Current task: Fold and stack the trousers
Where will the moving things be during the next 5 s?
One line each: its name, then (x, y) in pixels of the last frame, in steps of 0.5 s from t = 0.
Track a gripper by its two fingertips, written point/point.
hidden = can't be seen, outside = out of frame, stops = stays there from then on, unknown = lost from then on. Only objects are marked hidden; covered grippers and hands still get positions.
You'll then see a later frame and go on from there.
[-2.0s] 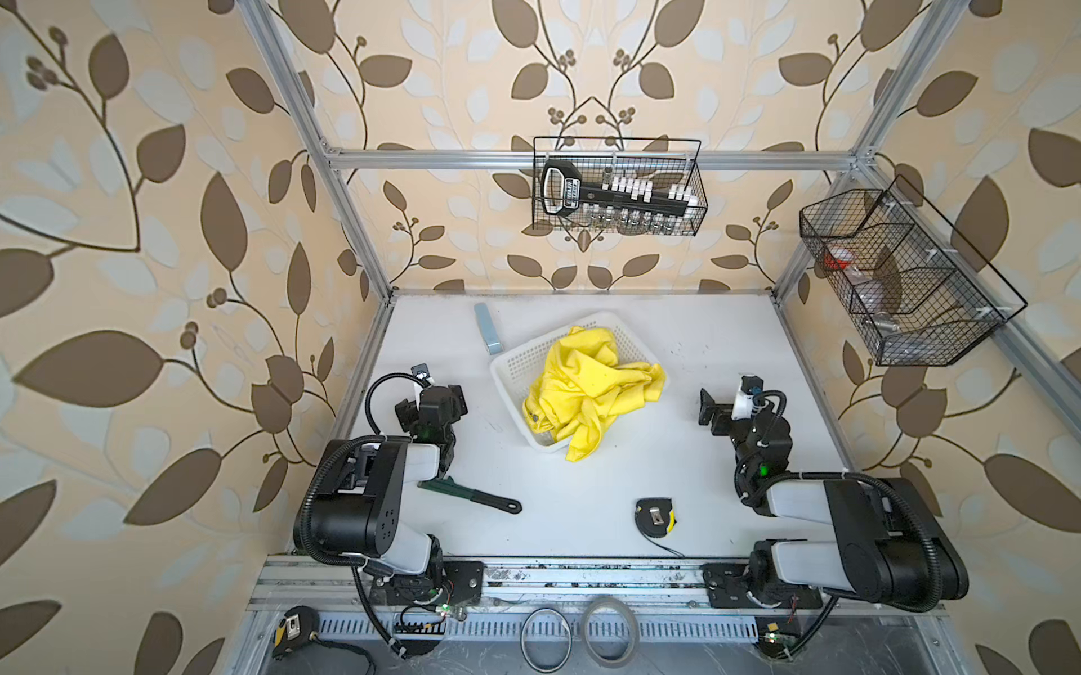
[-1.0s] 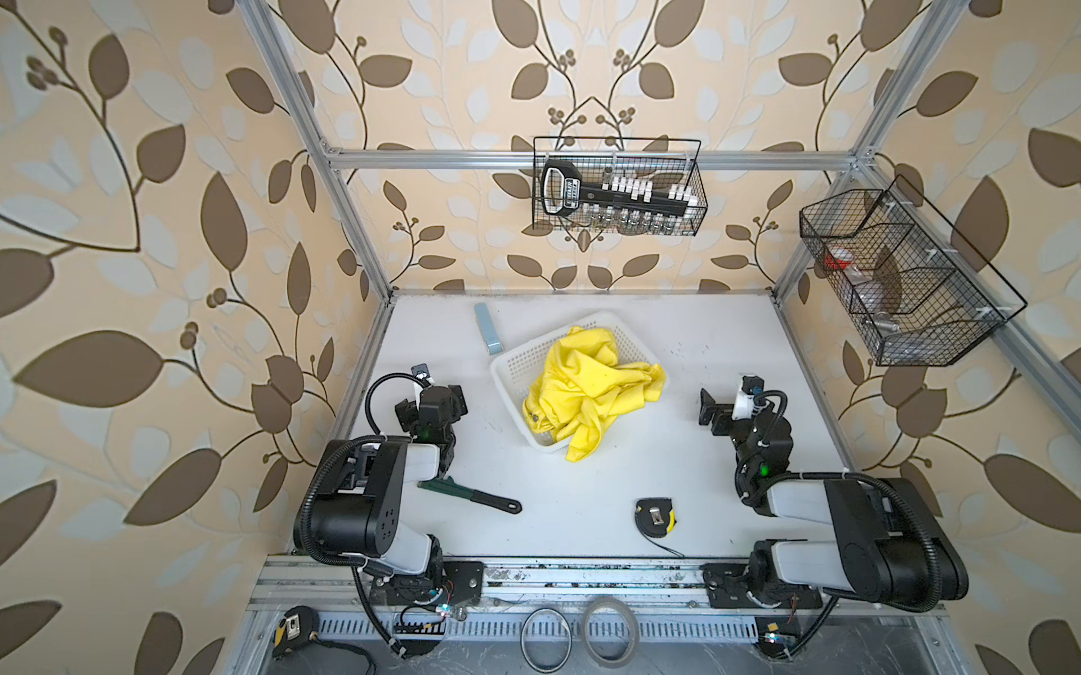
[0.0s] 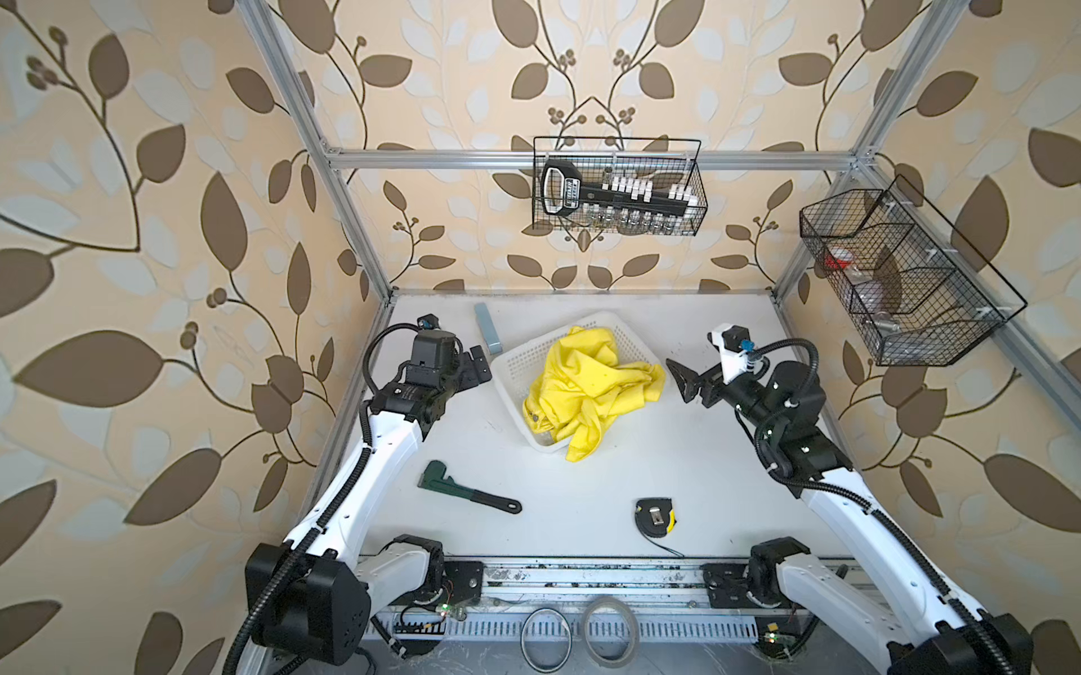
yellow trousers: (586, 390) (586, 390) (581, 385) (581, 381) (596, 363) (650, 334) (757, 353) (709, 400) (633, 437) (634, 435) (642, 431)
white plastic basket: (579, 380) (579, 380) (579, 376) (583, 375) (591, 364) (583, 339) (570, 325) (567, 317) stops
left gripper: (478, 346)/(490, 375) (508, 379)/(520, 405) (522, 400)/(527, 413) (529, 397)/(532, 403) (527, 373)/(530, 380) (517, 339)/(520, 346) (504, 323)/(506, 330) (502, 313)/(504, 320) (498, 305)/(500, 314) (490, 300)/(499, 324) (500, 339)/(509, 366)
right gripper: (667, 359)/(686, 402) (612, 401)/(641, 424) (589, 402)/(615, 420) (578, 395)/(603, 413) (615, 359)/(628, 371) (687, 321)/(696, 343) (756, 340)/(761, 357) (688, 388)/(704, 412) (605, 417)/(635, 456) (606, 417)/(637, 453) (647, 405)/(674, 439)

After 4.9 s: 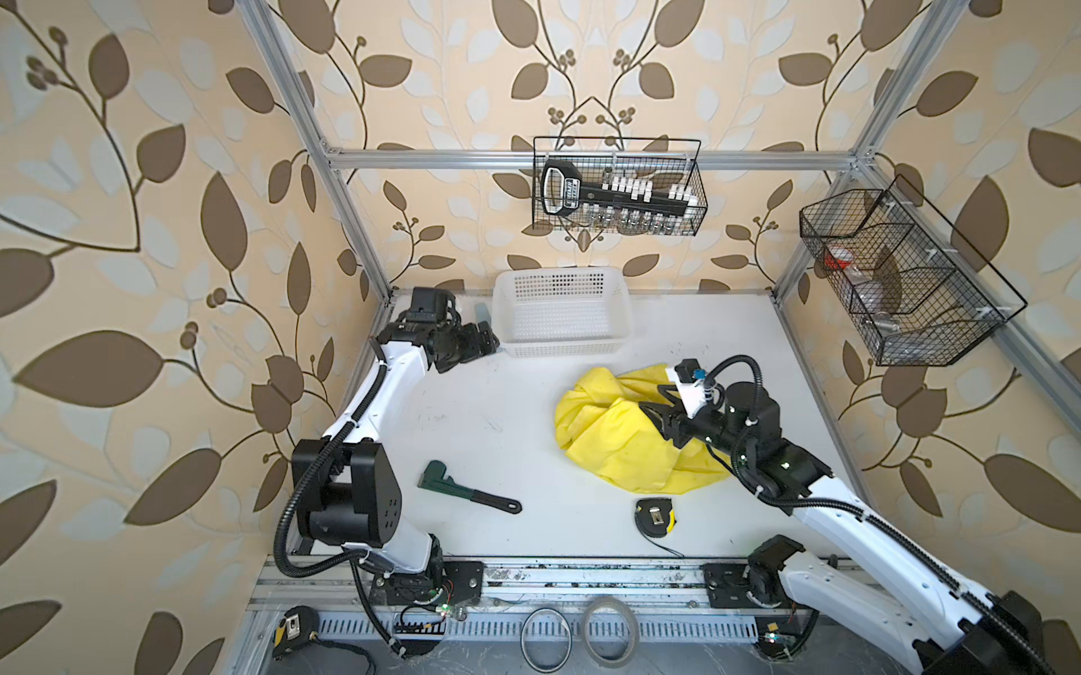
left gripper: (486, 324)/(497, 349) (553, 395)/(556, 427) (620, 422)/(618, 455) (684, 448)/(676, 483) (716, 441)/(707, 465) (694, 415)/(683, 437) (652, 407)/(633, 437) (674, 420)/(655, 456) (709, 419)/(678, 452) (676, 399)/(648, 430) (605, 373)/(591, 390)
right gripper: (640, 405)/(669, 439) (675, 407)/(693, 440) (684, 409)/(695, 436) (688, 414)/(695, 437) (700, 421)/(705, 437) (698, 420)/(700, 431) (705, 408)/(707, 418) (706, 405)/(708, 415) (707, 405)/(709, 415) (705, 404)/(708, 414) (734, 390)/(733, 402)

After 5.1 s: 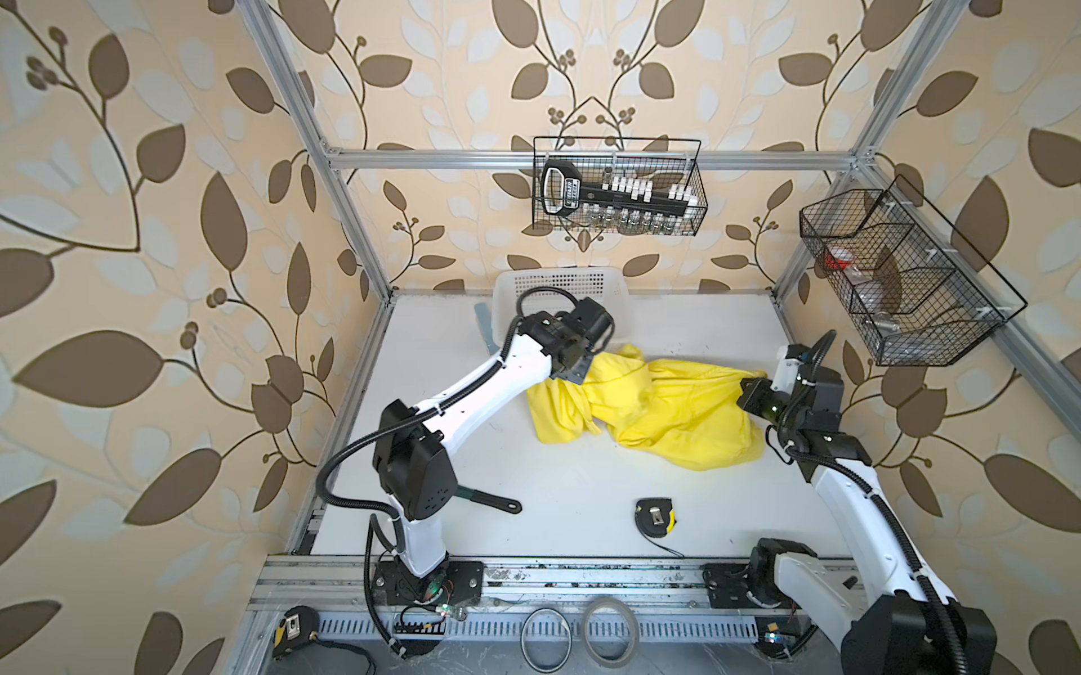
yellow trousers: (644, 407) (598, 392) (587, 415) (586, 418) (589, 418) (599, 416) (604, 415) (606, 415) (594, 409) (580, 403) (582, 409)
left gripper: (589, 368)/(579, 381) (472, 354)/(464, 361) (461, 376)/(451, 383) (467, 380)/(433, 389) (482, 388)/(439, 406) (508, 409)/(463, 443) (512, 421)/(470, 452) (510, 430)/(473, 454) (450, 387)/(436, 398) (400, 358)/(395, 365) (401, 366)/(387, 380)
right gripper: (741, 386)/(740, 398) (761, 369)/(756, 381) (732, 396)/(730, 408) (730, 392)/(725, 416) (742, 407)/(739, 428) (737, 447)/(747, 462) (741, 452)/(751, 465) (747, 447)/(753, 459) (772, 417)/(777, 426) (789, 398)/(793, 406) (780, 408)/(784, 417)

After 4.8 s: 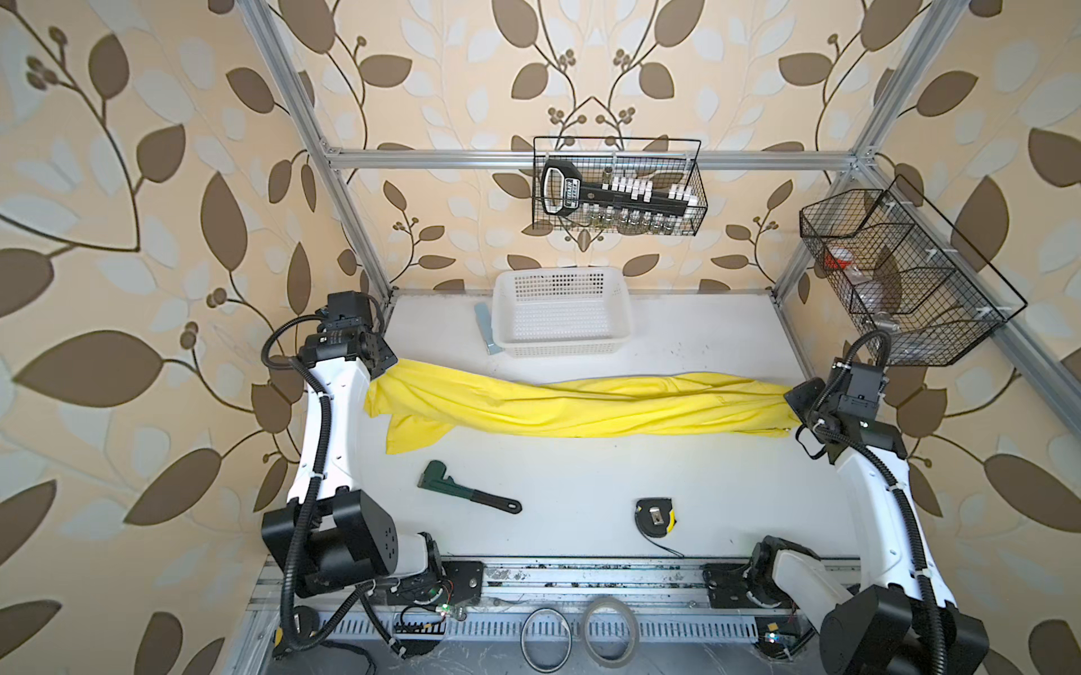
yellow trousers: (578, 405) (591, 417) stops
left gripper: (395, 359)/(390, 366) (414, 380)/(380, 407) (429, 381)/(390, 412) (440, 409)/(407, 449) (449, 420)/(419, 461) (451, 405)/(425, 442) (436, 394)/(422, 410) (446, 390)/(432, 401) (458, 379)/(428, 398) (440, 393)/(405, 427) (432, 407)/(412, 449)
right gripper: (785, 393)/(789, 402) (770, 439)/(775, 449) (764, 469)/(774, 486) (765, 459)/(773, 472) (763, 452)/(770, 462) (762, 449)/(768, 460) (773, 437)/(778, 445) (771, 427)/(776, 436) (765, 425)/(770, 434) stops

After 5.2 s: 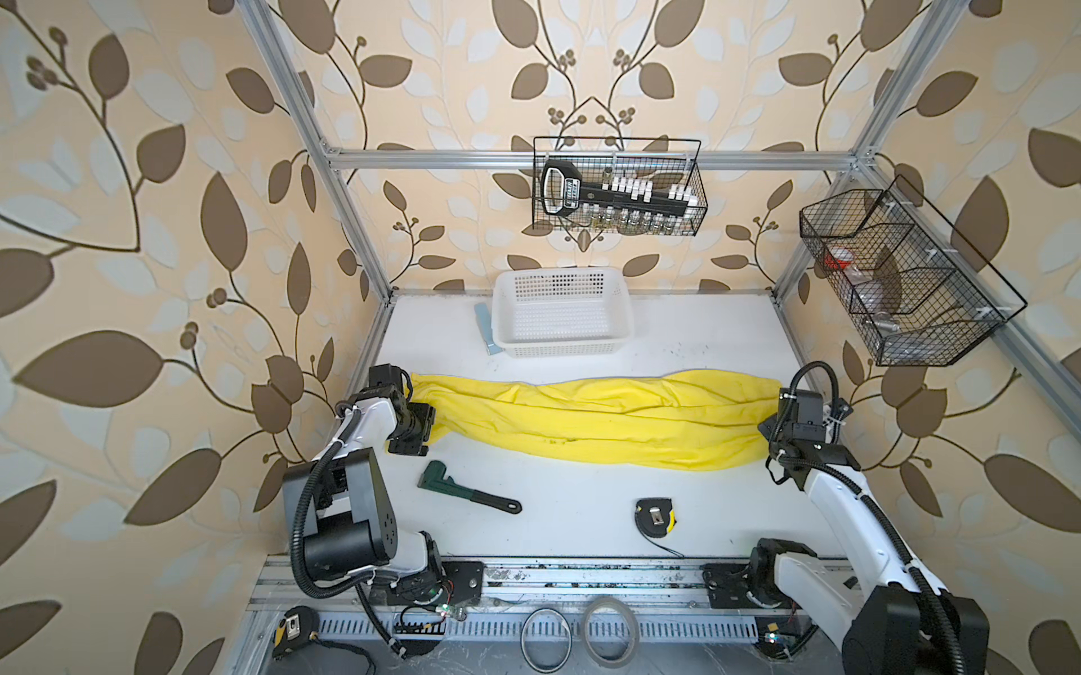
yellow trousers: (595, 418) (595, 418) (595, 418) (592, 416) (576, 399) (562, 371) (556, 348) (556, 362) (583, 411) (587, 418) (592, 415)
left gripper: (434, 410)/(424, 454) (426, 405)/(419, 447) (423, 404)/(417, 439) (415, 394)/(410, 417) (375, 352)/(370, 362) (341, 321)/(336, 331) (329, 283)/(323, 295) (342, 304)/(336, 316) (334, 339)/(328, 351) (381, 350)/(374, 360) (404, 340)/(394, 355)
right gripper: (758, 424)/(764, 432) (758, 424)/(764, 432) (758, 424)/(764, 432) (760, 421)/(765, 429) (769, 397)/(774, 405) (780, 346)/(785, 355) (765, 297)/(770, 305) (761, 319)/(766, 328) (779, 394)/(784, 406) (769, 399)/(774, 409) (750, 382)/(755, 391)

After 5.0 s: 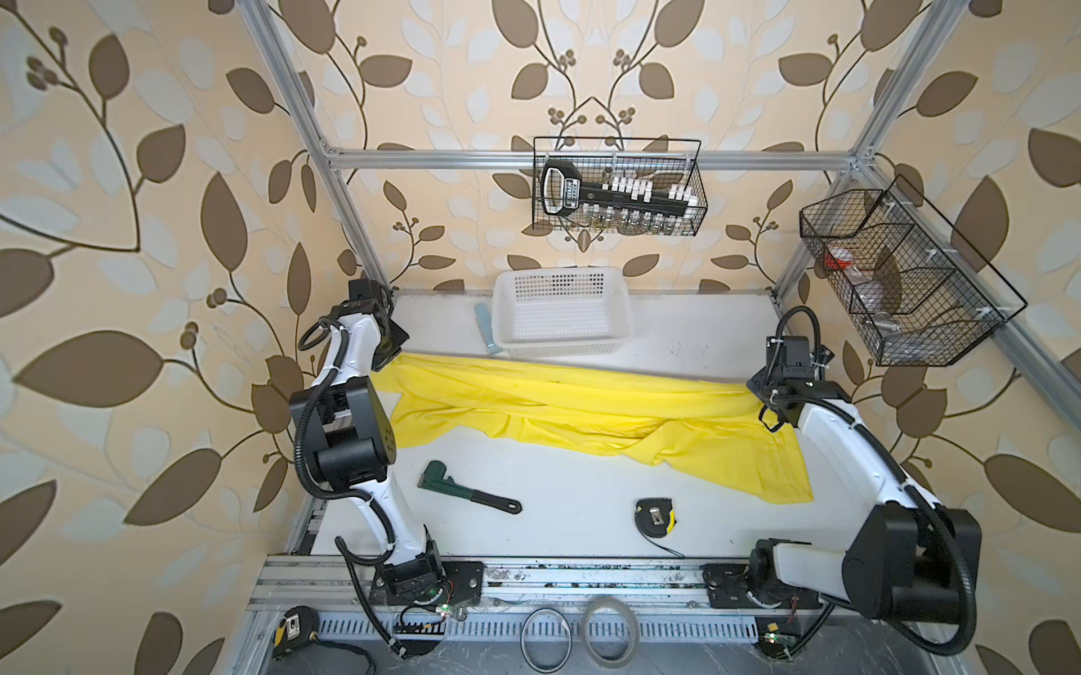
left gripper: (405, 339)/(395, 354) (415, 339)/(403, 354) (418, 338)/(396, 359) (420, 343)/(384, 372) (432, 395)/(392, 434) (439, 417)/(405, 461) (436, 415)/(410, 454) (429, 410)/(414, 439) (419, 401)/(408, 418) (401, 383)/(393, 394) (403, 389)/(392, 405)
right gripper: (748, 381)/(753, 390) (733, 360)/(738, 369) (729, 346)/(730, 360) (739, 321)/(728, 343) (735, 368)/(720, 393) (743, 413)/(725, 435) (725, 452)/(757, 489) (727, 455)/(751, 483) (745, 444)/(752, 456) (756, 435)/(761, 445) (745, 440)/(753, 452)

